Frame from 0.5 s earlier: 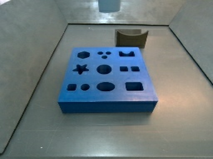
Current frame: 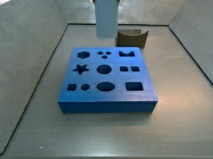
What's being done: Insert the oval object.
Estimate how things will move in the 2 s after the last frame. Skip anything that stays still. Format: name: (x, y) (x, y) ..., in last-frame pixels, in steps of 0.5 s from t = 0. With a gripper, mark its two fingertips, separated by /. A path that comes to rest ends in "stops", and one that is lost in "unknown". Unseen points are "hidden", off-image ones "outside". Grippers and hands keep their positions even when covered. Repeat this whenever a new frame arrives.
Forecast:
gray-blue oval peg: (107, 14) (107, 49) (109, 70) (104, 71) (103, 79)
robot gripper: (93, 3)/(120, 3) (93, 48)/(120, 48) (97, 69)/(120, 70) (94, 69)/(115, 71) (93, 81)/(112, 83)

